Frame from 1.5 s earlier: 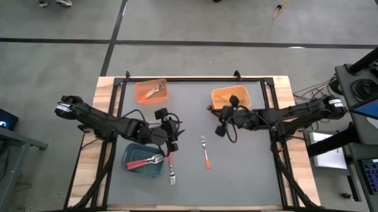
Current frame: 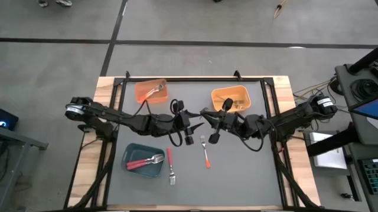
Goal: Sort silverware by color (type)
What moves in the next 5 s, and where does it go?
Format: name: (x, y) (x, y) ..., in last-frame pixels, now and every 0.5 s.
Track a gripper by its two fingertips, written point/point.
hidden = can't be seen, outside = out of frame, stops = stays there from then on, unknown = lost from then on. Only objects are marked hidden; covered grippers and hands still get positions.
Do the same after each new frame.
gold fork: (200, 114) (200, 111) (200, 109) (200, 107) (202, 101) (215, 95) (233, 98) (234, 99) (232, 99) stops
robot's left gripper: (202, 116)/(204, 122) (203, 116)/(203, 116) (203, 113)/(203, 113) (200, 109)/(200, 109) (199, 109)/(200, 110) (187, 102)/(189, 106) (174, 99)/(176, 103) (172, 102)/(174, 107) (169, 104)/(171, 109) stops
robot's right gripper: (201, 112)/(201, 112) (201, 111)/(201, 111) (201, 110)/(203, 106) (196, 105)/(197, 103) (198, 102)/(198, 102) (211, 94)/(211, 94) (225, 97)/(225, 97) (228, 99)/(228, 99) (227, 99)/(227, 99) stops

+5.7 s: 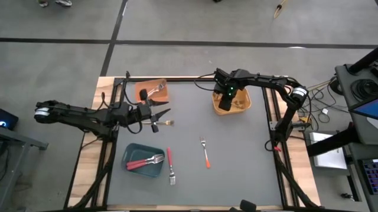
gold fork: (229, 101) (230, 101) (230, 101) (230, 101) (230, 101) (230, 102) (232, 101) (235, 101) (239, 103) (237, 104) (233, 105)
robot's left gripper: (169, 103)/(171, 108) (170, 105)/(172, 109) (177, 114)/(178, 118) stops
robot's right gripper: (225, 101)/(225, 99) (224, 96)/(226, 93) (225, 97)/(227, 94) (229, 101)/(231, 98) (224, 101)/(225, 98) (222, 100)/(223, 98) (223, 98)/(223, 98) (227, 98)/(227, 98) (232, 101)/(232, 101) (227, 99)/(227, 99) (227, 101)/(228, 98)

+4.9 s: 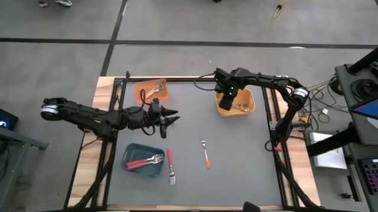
gold fork: (233, 105) (233, 105) (232, 104) (232, 104) (232, 104) (231, 103) (229, 101) (228, 99) stops
yellow plastic container: (235, 102) (235, 102) (235, 102) (234, 102) (234, 102) (233, 100) (231, 99) (229, 97) stops
robot's left gripper: (178, 112)/(180, 116) (178, 112)/(180, 116) (178, 112)/(180, 116) (178, 112)/(180, 116) (178, 112)/(179, 116) (178, 112)/(179, 116) (178, 112)/(179, 116) (178, 112)/(179, 116) (170, 118)/(172, 121) (161, 123)/(162, 127) (166, 132)/(169, 136)
robot's right gripper: (227, 100)/(227, 99) (226, 101)/(228, 97) (224, 93)/(224, 92) (218, 88)/(218, 88) (229, 97)/(229, 97) (224, 94)/(224, 93) (218, 91)/(218, 90) (213, 88)/(213, 88) (213, 94)/(213, 94) (213, 106)/(213, 106) (210, 120)/(210, 120)

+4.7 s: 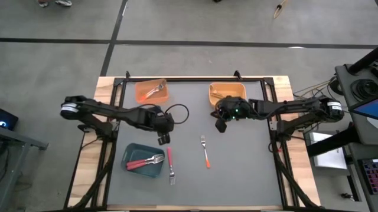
pink-handled fork: (171, 166) (171, 166) (171, 166) (171, 166) (171, 166) (171, 166) (173, 166) (173, 167) (174, 167) (177, 165) (181, 163)
robot's left gripper: (166, 124)/(167, 128) (169, 142)/(171, 146) (175, 150)/(175, 155) (180, 158)/(177, 162) (175, 161)/(171, 166) (176, 163)/(170, 169) (181, 161)/(175, 167) (180, 164)/(174, 170) (179, 164)/(173, 170) (186, 162)/(181, 168) (184, 159)/(177, 164)
robot's right gripper: (211, 114)/(211, 114) (210, 123)/(210, 123) (211, 136)/(211, 135) stops

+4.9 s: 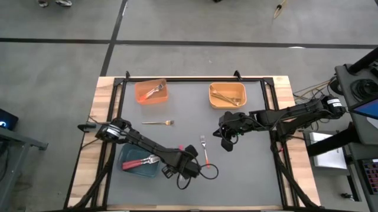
pink-handled fork: (181, 163) (182, 162) (182, 162) (185, 156) (186, 154) stops
robot's left gripper: (185, 159)/(179, 164) (186, 160)/(180, 165) (185, 161)/(181, 164) (186, 160)/(185, 160) (188, 156)/(188, 156) (181, 145)/(181, 145) (185, 151)/(185, 151) (188, 153)/(188, 153) (188, 151)/(187, 156) (189, 151)/(189, 156) (188, 152)/(188, 153)

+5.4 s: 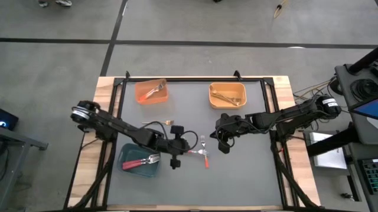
pink-handled fork: (190, 151) (192, 152) (193, 153) (193, 153) (193, 153) (192, 153) (191, 152) (188, 147) (184, 145) (180, 143) (187, 148)
robot's left gripper: (190, 147)/(190, 147) (188, 147)/(188, 147) (193, 149)/(193, 149) (194, 146)/(194, 151) (195, 147)/(195, 152) (192, 150)/(191, 156) (191, 153)/(191, 154) (190, 146)/(190, 147) (185, 149)/(184, 151) (183, 147)/(182, 148) (192, 152)/(192, 154)
robot's right gripper: (210, 137)/(210, 136) (210, 137)/(210, 136) (210, 137)/(210, 136) (210, 137)/(210, 136) (210, 137)/(210, 136) (210, 137)/(210, 136) (210, 136)/(210, 136) (210, 134)/(210, 134) (203, 140)/(202, 140) (198, 134)/(198, 131) (202, 148)/(199, 139)

